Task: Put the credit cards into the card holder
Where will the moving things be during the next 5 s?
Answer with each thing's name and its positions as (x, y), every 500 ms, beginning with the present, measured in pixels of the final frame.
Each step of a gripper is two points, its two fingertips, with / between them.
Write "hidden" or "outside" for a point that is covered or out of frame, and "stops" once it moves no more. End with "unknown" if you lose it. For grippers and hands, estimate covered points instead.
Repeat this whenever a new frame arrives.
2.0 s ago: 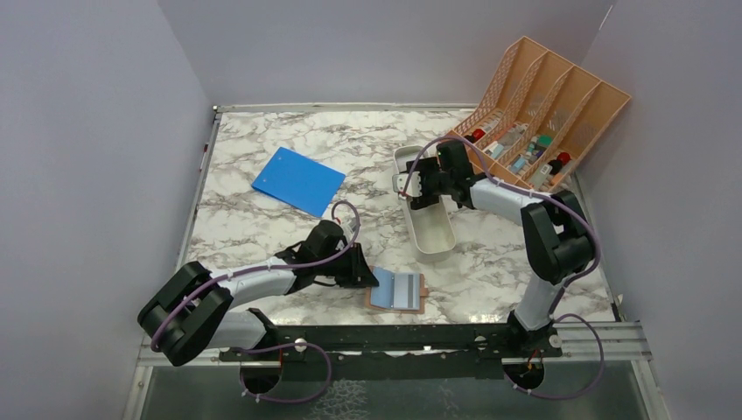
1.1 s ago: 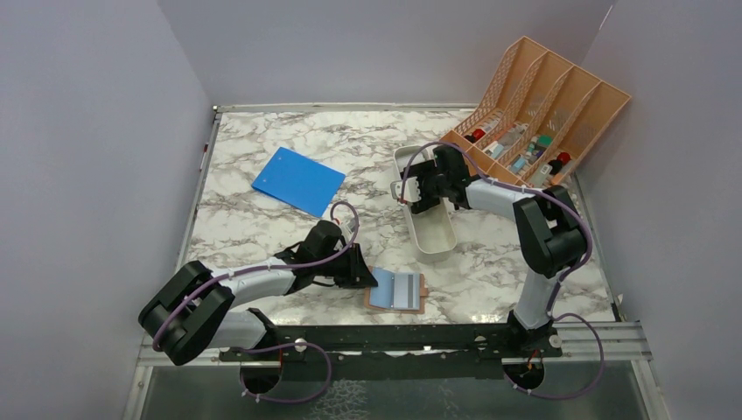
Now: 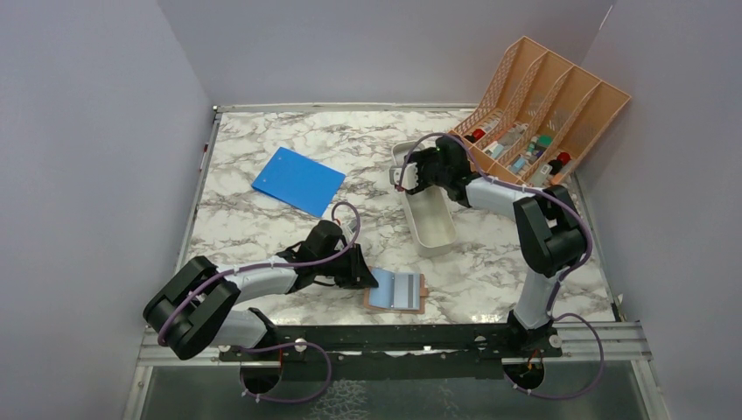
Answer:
robot's right gripper: (412, 172)/(411, 155) (409, 173)/(407, 154) (415, 189)/(409, 167) (412, 179)/(408, 160) (409, 170)/(407, 160) (410, 167)/(409, 160) (411, 163)/(411, 160) (413, 161)/(413, 159) (415, 159)/(415, 156) (414, 160)/(413, 151) (412, 167)/(409, 153)

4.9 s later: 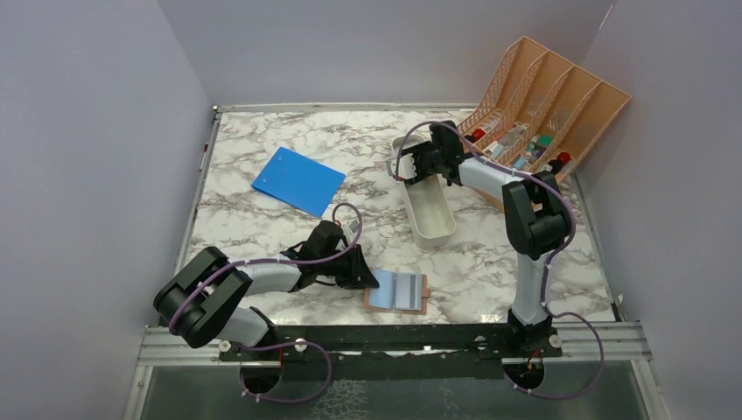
black credit card: hidden hidden hidden hidden hidden hidden hidden (405, 172) (406, 215) (407, 271) (403, 281)
robot's right gripper: (412, 167)/(410, 152) (410, 163)/(408, 154) (410, 160)/(409, 154) (411, 157)/(410, 152) (412, 153)/(412, 151) (414, 151)/(414, 151) (420, 150)/(420, 150) (419, 163)/(419, 163) (414, 223)/(414, 223) (415, 277)/(415, 277) (408, 278)/(408, 278)

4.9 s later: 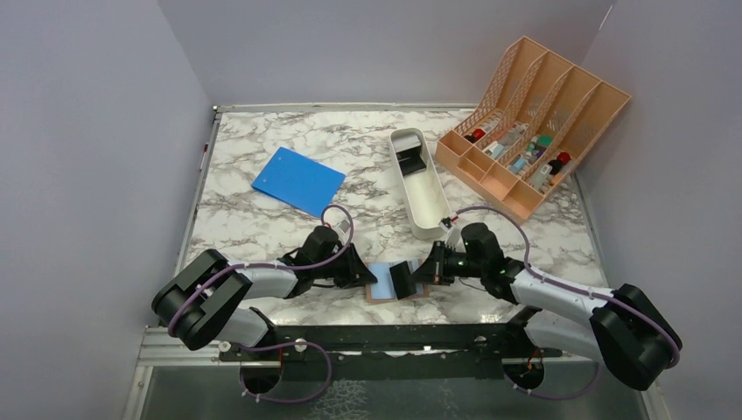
robot's left gripper: (374, 280)/(376, 279) (381, 287)/(381, 287) (382, 289)/(382, 289) (382, 289)/(383, 289) (381, 290)/(385, 289) (383, 292)/(386, 290) (383, 293)/(387, 292) (386, 292)/(388, 292) stops
robot's right gripper: (409, 279)/(409, 279) (411, 283)/(411, 283) (416, 283)/(416, 283) (412, 290)/(412, 290) (411, 291)/(411, 291) (408, 290)/(408, 290) (405, 285)/(412, 287) (400, 288)/(407, 289) (398, 288)/(407, 289) (389, 292)/(398, 290) (399, 284)/(407, 284)

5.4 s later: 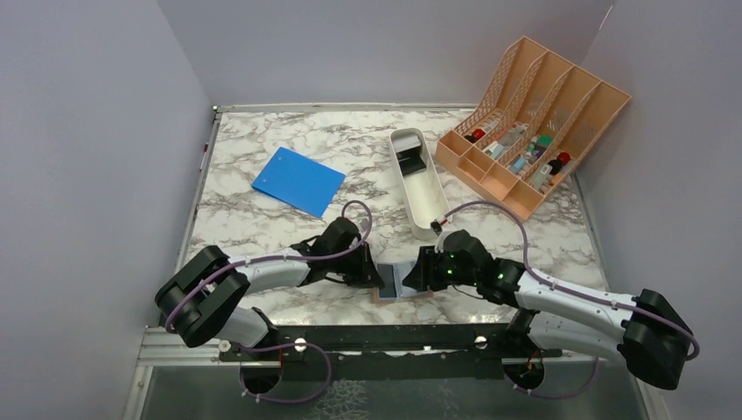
brown card holder with blue sleeves: (401, 281) (383, 281) (367, 280) (359, 275) (358, 273) (357, 272) (358, 274) (359, 276) (358, 273) (357, 274) (363, 277)
black credit card: (386, 281) (367, 278) (351, 276) (344, 271) (343, 269) (342, 268) (342, 268) hidden hidden hidden hidden
robot's left gripper: (382, 283)/(382, 283) (361, 276)/(362, 276) (349, 280)/(349, 280) (342, 272)/(342, 272) (342, 272)/(343, 272) (339, 269)/(339, 269) (337, 268)/(338, 268) (346, 258)/(353, 256) (356, 263)/(357, 262) (355, 264)/(360, 262) (343, 253)/(345, 253)
robot's right gripper: (404, 281)/(413, 280) (393, 278)/(401, 271) (387, 281)/(391, 269) (383, 281)/(386, 269) (378, 283)/(381, 272) (379, 278)/(380, 274) (379, 277)/(379, 277) (370, 281)/(370, 281) (369, 281)/(369, 281) (370, 282)/(370, 282) (373, 286)/(373, 286)

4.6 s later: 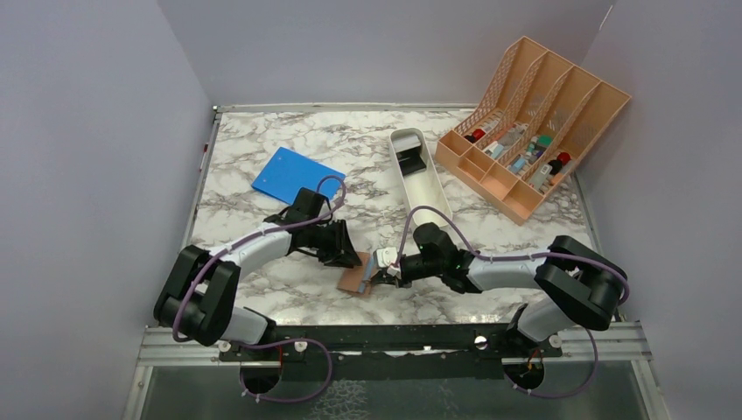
brown card holder with blue sleeves: (357, 274) (364, 277) (368, 279) (370, 282) (372, 286) stops
robot's left gripper: (355, 264)/(360, 262) (343, 254)/(345, 254) (353, 269)/(354, 269) (361, 282)/(362, 282) (363, 286)/(363, 286) (364, 285)/(365, 285) (360, 277)/(364, 276) (353, 270)/(359, 269) (355, 281)/(359, 281) (362, 275)/(365, 274) (363, 277)/(365, 276)
robot's right gripper: (370, 282)/(370, 282) (374, 287)/(374, 287) (376, 289)/(376, 289) (377, 290)/(377, 290) (378, 297)/(378, 297) (378, 292)/(378, 292) (377, 287)/(377, 287) stops

